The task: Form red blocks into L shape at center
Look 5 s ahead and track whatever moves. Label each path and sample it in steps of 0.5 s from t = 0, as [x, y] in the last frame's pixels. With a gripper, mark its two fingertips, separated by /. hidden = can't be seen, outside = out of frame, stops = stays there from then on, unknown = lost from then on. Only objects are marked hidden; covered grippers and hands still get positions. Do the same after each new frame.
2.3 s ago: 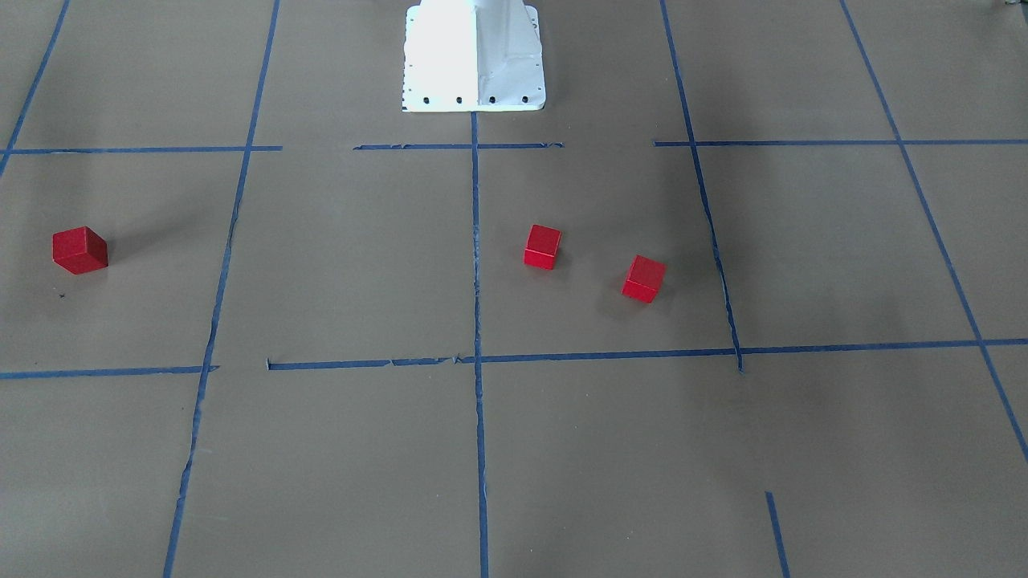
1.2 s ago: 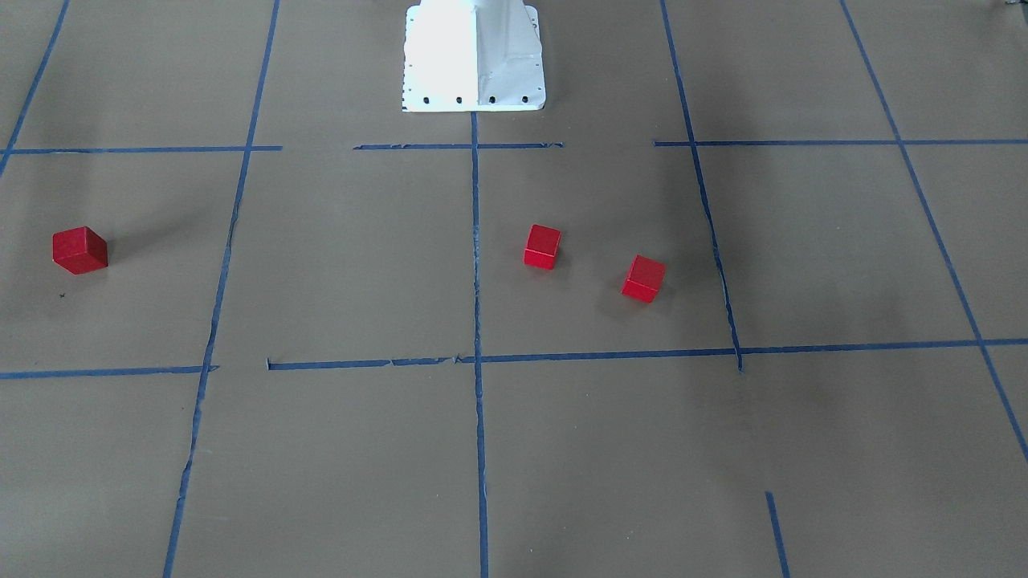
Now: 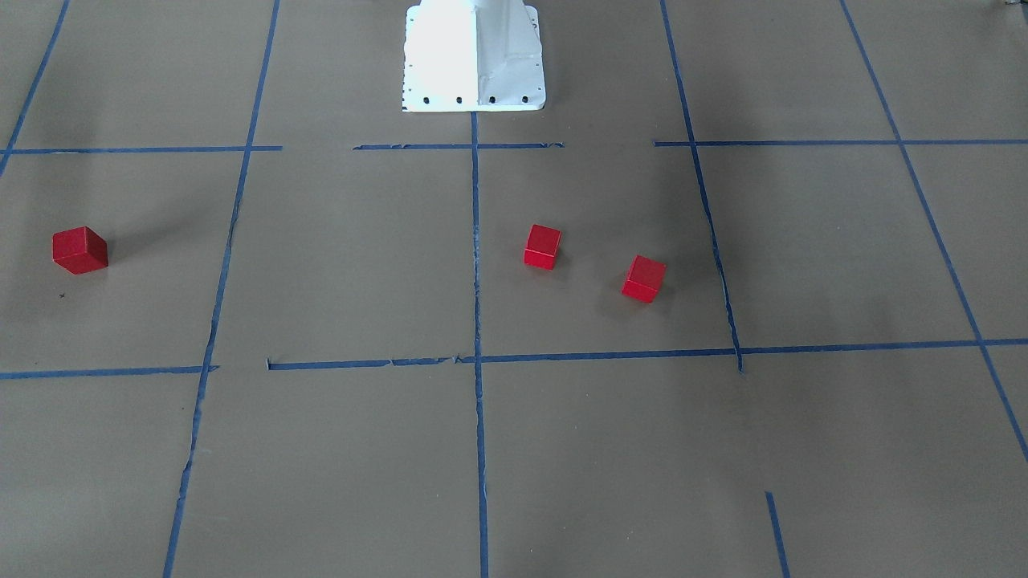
red cube block: [80, 250] [80, 250] [80, 250] [82, 251] [85, 253] [136, 250] [247, 233] [378, 211] [458, 233] [468, 234] [474, 233]
robot's right gripper: outside [17, 207]/outside [70, 228]/[7, 246] [97, 240]/[37, 258] [100, 248]/[58, 260] [126, 250]/[91, 262] [298, 219]/[262, 229] [440, 220]/[406, 223] [479, 240]/[447, 242] [486, 239]/[455, 241] [490, 237]/[459, 239]

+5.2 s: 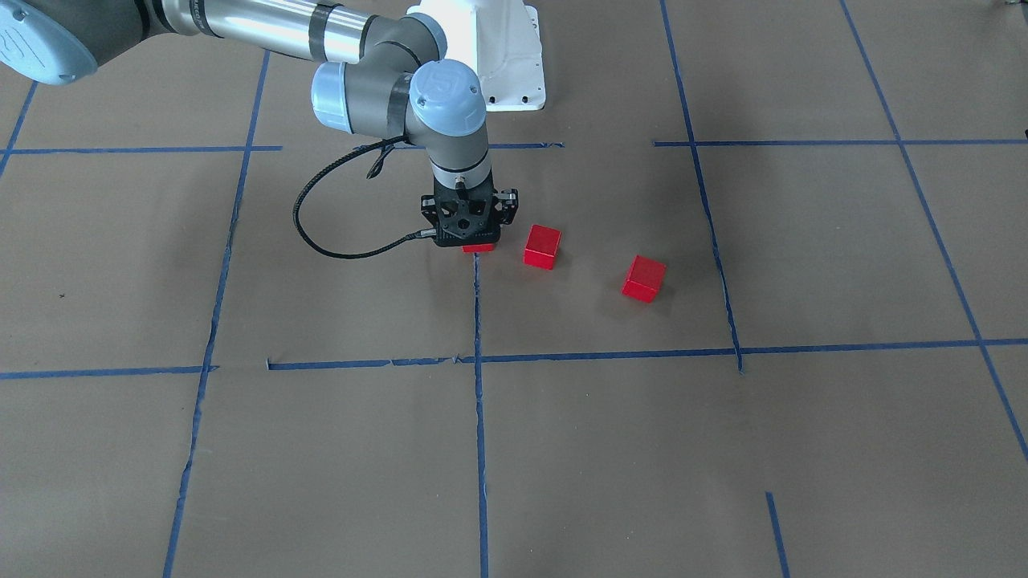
robot's left gripper: outside outside outside/[982, 140] [886, 178]/[831, 159] [692, 196]/[638, 172] [614, 226]/[562, 204] [588, 241]/[537, 220] [579, 252]/[528, 232] [574, 252]/[524, 233] [573, 260]/[523, 241] [560, 261]/[530, 249]
robot's right gripper: [491, 236]/[460, 238] [511, 229]/[457, 233] [474, 216]/[413, 219] [360, 197]/[297, 205] [261, 186]/[197, 196] [225, 180]/[161, 190] stops

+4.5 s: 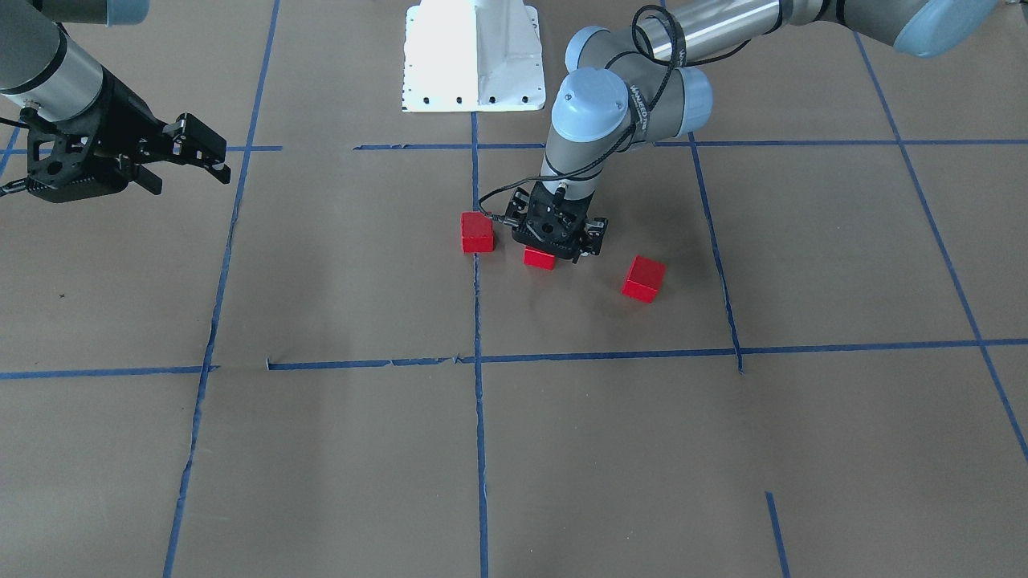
red cube block: [543, 247] [530, 253] [517, 258] [506, 269] [495, 280] [488, 280] [484, 272] [481, 268] [479, 266] [479, 261] [479, 254]
robot's left gripper: [573, 260]/[523, 241] [560, 260]/[530, 249] [536, 264]/[504, 257] [520, 280]/[487, 275] [509, 292]/[476, 290] [504, 284]/[471, 283] [497, 277]/[465, 277] [497, 275]/[465, 275] [496, 273]/[464, 272] [494, 269]/[462, 268] [495, 261]/[463, 260]

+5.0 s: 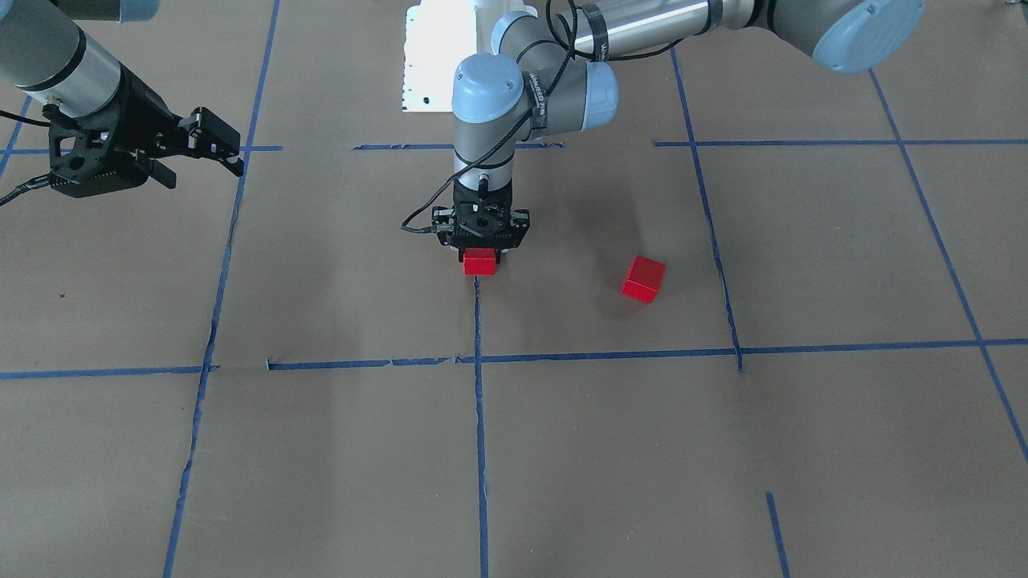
robot's left gripper: [495, 261]/[463, 260] [493, 258]/[461, 257] [492, 256]/[461, 254] [500, 251]/[448, 249] [512, 244]/[456, 239] [599, 271]/[541, 258] [660, 294]/[604, 277] [670, 299]/[615, 283] [672, 301]/[617, 285] [669, 298]/[616, 282] [665, 292]/[615, 277]

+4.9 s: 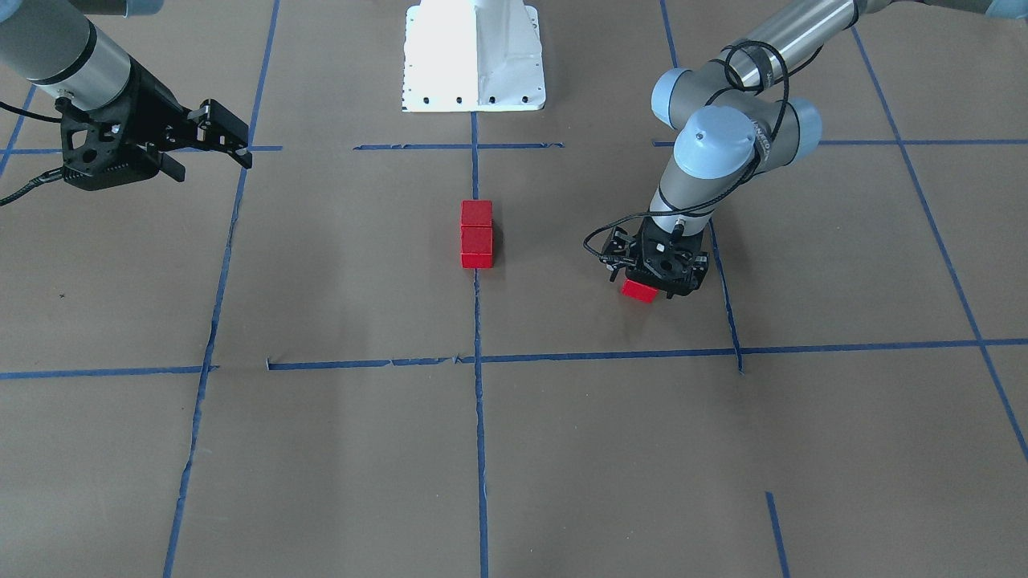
red cube block: [644, 279] [626, 276] [608, 272] [574, 262] [542, 249] [536, 241] [529, 239] [523, 240] [518, 241] stops
robot's left gripper: [667, 294]/[615, 278] [649, 288]/[618, 278] [621, 282]/[588, 277] [587, 269]/[560, 282] [550, 239]/[536, 261] [540, 231]/[534, 255] [527, 230]/[525, 255] [523, 234]/[523, 259] stops

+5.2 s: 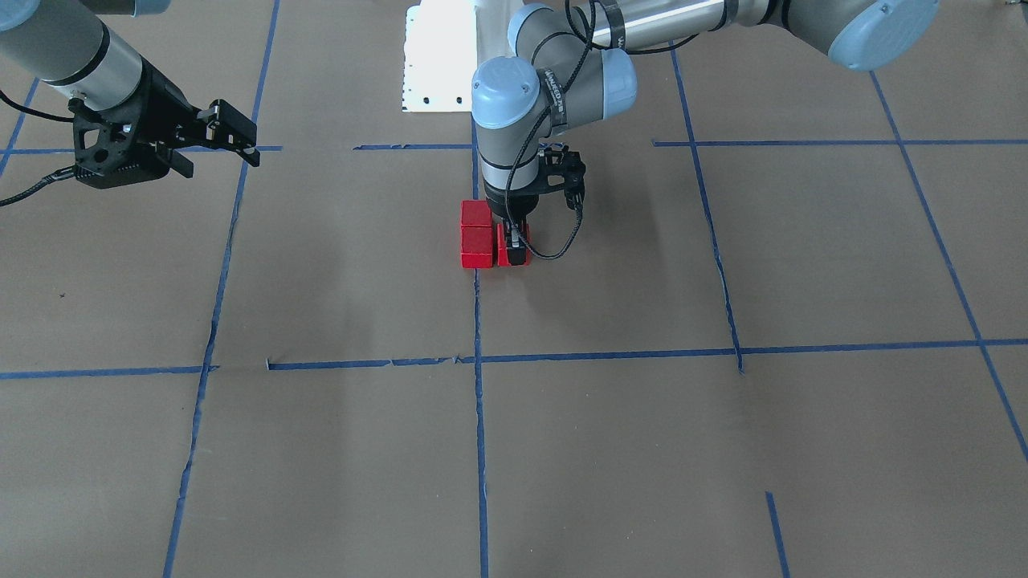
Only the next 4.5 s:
robot's left gripper: [515, 238]/[517, 264] [510, 240]/[512, 266] [510, 233]/[512, 270] [502, 223]/[505, 267] [503, 198]/[501, 244] [540, 167]/[525, 213] [633, 159]/[599, 195] [778, 178]/[726, 201] [968, 184]/[902, 193] outside
robot's right gripper: [256, 163]/[195, 173] [256, 163]/[195, 173] [256, 163]/[195, 174] [257, 162]/[196, 172] [257, 161]/[196, 172] [241, 169]/[179, 179] [173, 206]/[107, 212] [64, 211]/outside outside outside

